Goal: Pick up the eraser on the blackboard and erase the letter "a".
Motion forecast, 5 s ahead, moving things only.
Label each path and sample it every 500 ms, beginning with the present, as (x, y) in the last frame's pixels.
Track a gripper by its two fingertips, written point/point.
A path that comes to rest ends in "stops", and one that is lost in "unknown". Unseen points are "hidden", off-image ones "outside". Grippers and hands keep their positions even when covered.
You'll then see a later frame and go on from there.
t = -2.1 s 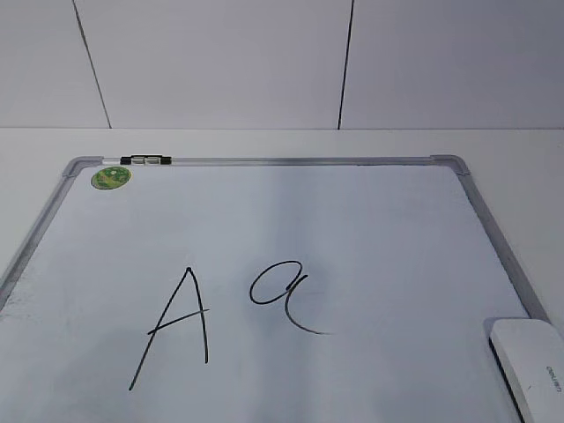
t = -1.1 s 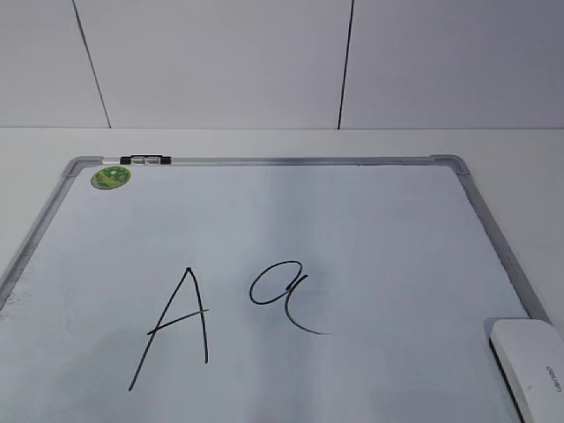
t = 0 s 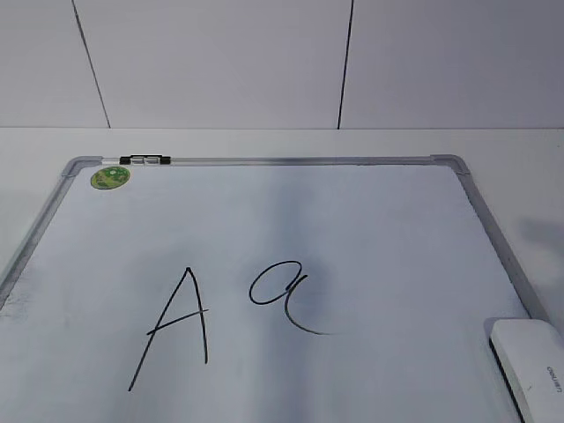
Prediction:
robot's left gripper: outside outside (26, 214)/(48, 218) (44, 238)/(65, 242) (31, 236)/(51, 239) (39, 240)/(59, 242) (47, 250)/(66, 252) (59, 251)/(61, 251) stops
robot's right gripper: outside outside outside outside outside outside outside outside outside outside (535, 380)/outside

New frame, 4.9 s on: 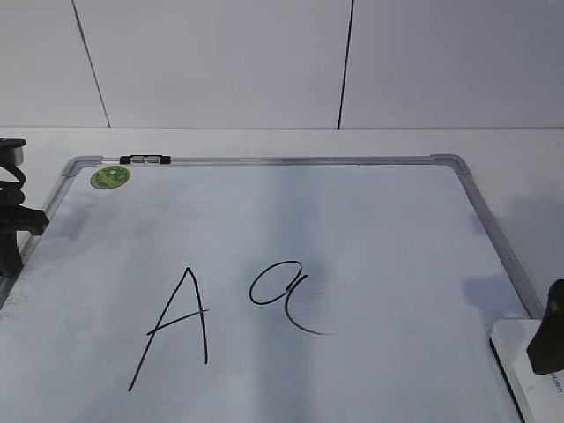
white board eraser: (539, 377) (539, 377) (539, 377) (539, 377) (539, 377) (544, 370) (484, 337) (406, 298) (352, 279) (319, 304) (286, 328)
robot's right gripper: (548, 375)/outside (531, 399)/outside (521, 404)/outside (517, 400)/outside (519, 405)/outside (526, 391)/outside (490, 302)/(546, 300) (362, 264)/(408, 255) (320, 279)/(361, 266) (282, 306)/(324, 285) (241, 343)/(286, 314)

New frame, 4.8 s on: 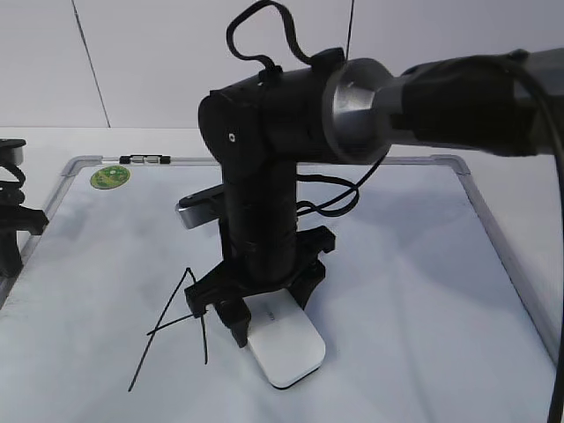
white board eraser: (279, 337) (305, 309) (356, 269) (279, 310) (266, 320) (326, 285) (387, 252) (442, 241) (480, 241) (487, 250) (491, 253)
robot's right gripper: (241, 344)/(285, 315) (277, 307)/(321, 287) (335, 266)/(378, 257) (241, 312)/(289, 298) (237, 313)/(285, 300) (329, 262)/(374, 257) (358, 250)/(402, 243) (408, 212)/(452, 210) (455, 248)/(502, 246) (467, 254)/(514, 253) (461, 251)/(507, 249)

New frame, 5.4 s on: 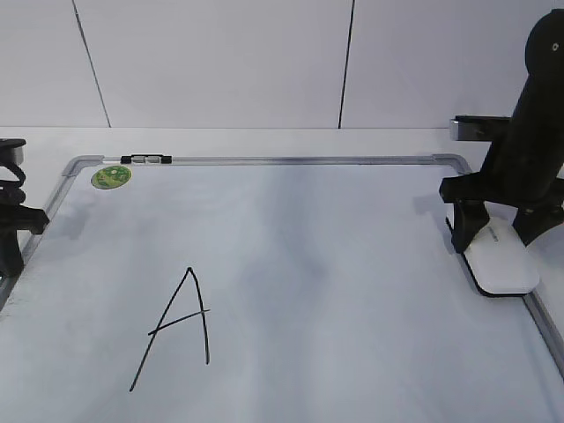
robot's left gripper: (60, 254)/(63, 254) (60, 254)/(63, 254) (60, 254)/(63, 254) (60, 254)/(63, 254) (47, 257)/(68, 258) (31, 224)/(55, 225) (0, 212)/(26, 214) outside outside outside outside
robot's right gripper: (463, 250)/(509, 248) (461, 247)/(507, 245) (460, 250)/(511, 248) (460, 204)/(510, 201) (458, 202)/(507, 200) (457, 202)/(507, 201) (466, 186)/(518, 186) (527, 177)/outside outside outside outside

